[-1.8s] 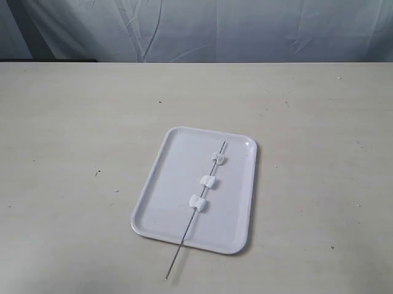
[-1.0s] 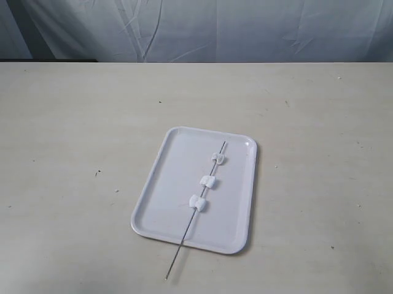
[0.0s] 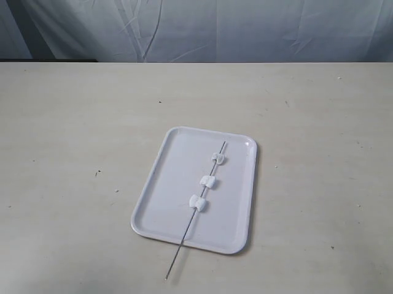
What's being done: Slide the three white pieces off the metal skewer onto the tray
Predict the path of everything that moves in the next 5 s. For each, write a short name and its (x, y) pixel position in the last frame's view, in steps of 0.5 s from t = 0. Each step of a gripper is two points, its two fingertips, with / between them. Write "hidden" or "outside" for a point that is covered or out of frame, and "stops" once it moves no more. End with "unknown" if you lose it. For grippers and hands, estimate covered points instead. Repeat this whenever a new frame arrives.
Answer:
robot's left gripper: outside outside outside outside outside (76, 138)/(86, 144) (77, 146)/(97, 153) (115, 196)/(133, 206) (139, 233)/(165, 254) (167, 243)/(193, 265) (167, 246)/(194, 265)
robot's right gripper: outside outside outside outside outside outside (283, 142)/(299, 154) (224, 168)/(243, 179) (228, 158)/(247, 168) stops

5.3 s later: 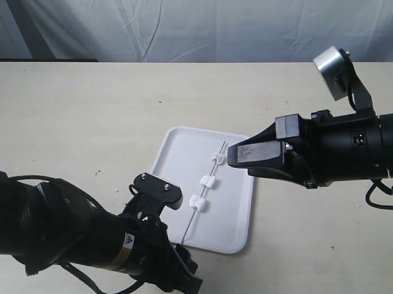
metal skewer: (195, 210) (195, 210) (195, 210) (198, 210) (201, 211) (202, 205) (201, 197) (199, 188) (200, 180) (202, 173) (199, 171)
white piece: (218, 159) (218, 159) (218, 159) (226, 161) (234, 164) (240, 153) (245, 132) (249, 112) (252, 100) (254, 92) (249, 92)
white piece: (208, 181) (208, 181) (208, 181) (213, 183) (219, 185) (222, 177) (225, 161) (227, 146) (228, 137) (229, 131) (225, 132)
white piece: (198, 203) (198, 203) (198, 203) (201, 204) (205, 205) (206, 198) (206, 187) (205, 176) (205, 169) (205, 166) (201, 165)
robot's left gripper: (170, 257)/(194, 273) (170, 258)/(195, 273) (170, 254)/(188, 265) (174, 256)/(182, 261) (177, 257)/(178, 258) (156, 261)/(158, 261) (160, 225)/(161, 226) (166, 244)/(167, 245) (166, 242)/(167, 243) (166, 242)/(167, 243) (163, 240)/(164, 241)
robot's right gripper: (227, 157)/(247, 166) (226, 157)/(246, 167) (226, 158)/(245, 168) (226, 159)/(245, 169) (229, 153)/(248, 163) (242, 126)/(267, 141) (240, 127)/(265, 141) (233, 95)/(253, 115) (237, 90)/(257, 109) (239, 83)/(253, 97) (244, 87)/(249, 93)

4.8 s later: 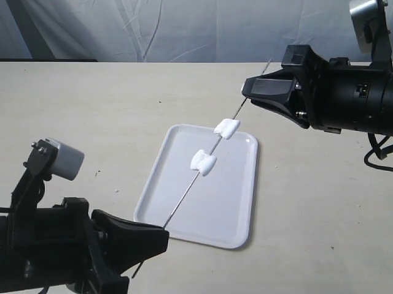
metal skewer: (202, 168) (196, 174) (194, 176) (198, 171) (199, 172) (200, 173) (201, 176) (198, 194) (171, 181) (148, 169) (146, 177)
white piece: (252, 88) (245, 96) (242, 98) (244, 93) (246, 93) (248, 94) (251, 96) (261, 69) (262, 87) (238, 146) (203, 200)
white piece: (227, 129) (222, 135) (219, 136) (222, 131) (224, 131) (225, 132) (228, 134) (220, 155) (190, 142) (165, 131) (163, 140)
white piece: (203, 162) (198, 168) (196, 169) (199, 164) (201, 165) (202, 166) (205, 167) (198, 191) (170, 177) (149, 163) (147, 171)
robot's left gripper: (165, 240)/(166, 240) (158, 247)/(160, 248) (158, 246)/(159, 247) (162, 240)/(163, 240) (164, 243)/(165, 244) (165, 245)/(166, 246) (168, 250)/(169, 250) (161, 268)/(162, 269) (147, 288)/(148, 289) (123, 230)/(124, 230) (115, 234)/(117, 234)
robot's right gripper: (242, 86)/(251, 94) (247, 90)/(247, 90) (243, 85)/(252, 94) (244, 85)/(253, 94) (244, 85)/(253, 94) (248, 89)/(250, 91) (253, 89)/(255, 91) (261, 64)/(262, 66) (293, 25)/(294, 27) (231, 151)/(232, 152) (186, 179)/(205, 185)

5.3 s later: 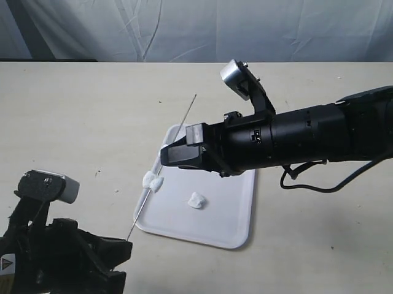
metal skewer: (151, 188) (156, 172) (166, 175) (165, 174) (164, 174) (162, 178) (161, 184) (163, 190) (160, 196) (170, 168) (193, 124)
white piece: (169, 152) (173, 135) (182, 137) (181, 137) (180, 137) (183, 123) (189, 101) (210, 88) (218, 105) (215, 78) (230, 48)
white piece: (153, 181) (157, 167) (166, 171) (165, 170) (164, 169) (163, 171) (163, 175) (166, 180) (166, 184) (169, 168) (188, 136)
robot's left gripper: (128, 249)/(129, 250) (134, 236)/(135, 236) (141, 248)/(142, 248) (140, 246)/(141, 247) (138, 243)/(140, 244) (141, 241)/(142, 242) (135, 274)/(136, 275) (128, 275)/(128, 276) (118, 268)/(119, 269) (118, 287)/(118, 288) (104, 274)/(104, 274)
robot's right gripper: (160, 158)/(177, 162) (163, 152)/(181, 156) (170, 140)/(188, 144) (173, 141)/(186, 144) (179, 142)/(181, 143) (175, 125)/(177, 126) (192, 103)/(194, 103) (216, 84)/(218, 85) (224, 107)/(225, 108) (222, 74)/(224, 74) (226, 64)/(227, 64)

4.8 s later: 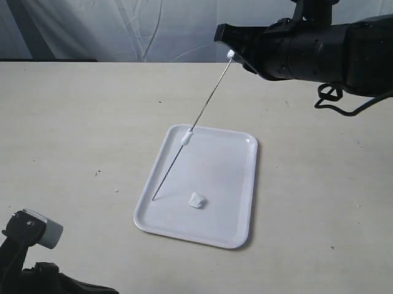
metal skewer: (193, 127) (195, 120) (190, 105) (189, 110) (188, 115) (185, 119) (176, 119) (170, 119) (169, 118) (166, 123) (161, 141)
white piece: (232, 53) (226, 42) (216, 18) (210, 16) (205, 15) (200, 13) (191, 9) (184, 8) (182, 7) (184, 13) (196, 20)
white piece: (187, 137) (188, 134) (184, 125) (183, 130) (183, 135) (181, 139) (172, 140) (167, 144) (165, 143) (160, 148) (155, 165)
robot's left gripper: outside (84, 243)/(86, 244) (73, 177)/(104, 194) (93, 168)/(123, 185) (126, 184)/(158, 209) (148, 178)/(179, 205) (146, 173)/(177, 199) (150, 172)/(176, 193) (161, 180)/(163, 181) (162, 182)/(163, 183) (160, 218)/(161, 219)
robot's right gripper: (235, 54)/(237, 55) (225, 49)/(227, 50) (212, 24)/(213, 25) (202, 24)/(204, 25) (205, 17)/(207, 18) (200, 20)/(201, 21) (192, 18)/(194, 19) (184, 16)/(186, 17) (184, 14)/(185, 15) (185, 16)/(186, 17) (196, 24)/(197, 25)

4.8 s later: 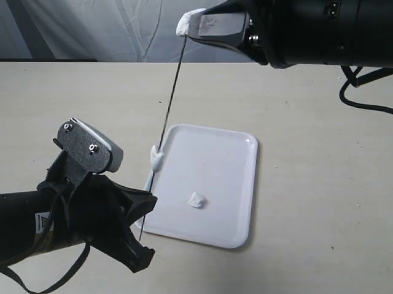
metal skewer: (163, 133) (158, 152) (147, 160) (121, 132) (122, 141) (139, 139) (162, 130) (167, 126) (167, 131) (167, 135) (152, 179)
white piece: (189, 22) (206, 16) (218, 38) (212, 148) (210, 171) (210, 180) stops
white piece: (157, 159) (152, 174) (143, 178) (118, 151) (118, 160) (134, 156) (157, 147) (163, 142) (164, 143) (165, 143) (174, 76)
robot's left gripper: (151, 202)/(153, 203) (155, 246)/(156, 247) (139, 220)/(140, 221) (118, 195)/(119, 196) (113, 207)/(114, 208) (139, 190)/(140, 191) (150, 195)/(152, 195) (159, 192)/(160, 193) (159, 192)/(160, 192) (161, 201)/(162, 202) (140, 257)/(141, 258)
robot's right gripper: (192, 25)/(193, 26) (216, 6)/(217, 7) (214, 49)/(215, 49) (211, 156)/(212, 156) (185, 171)/(207, 176) (141, 158)/(164, 159) (147, 153)/(171, 152) (153, 145)/(170, 145) (161, 142)/(164, 142) (167, 136)/(169, 136) (176, 63)/(178, 63)

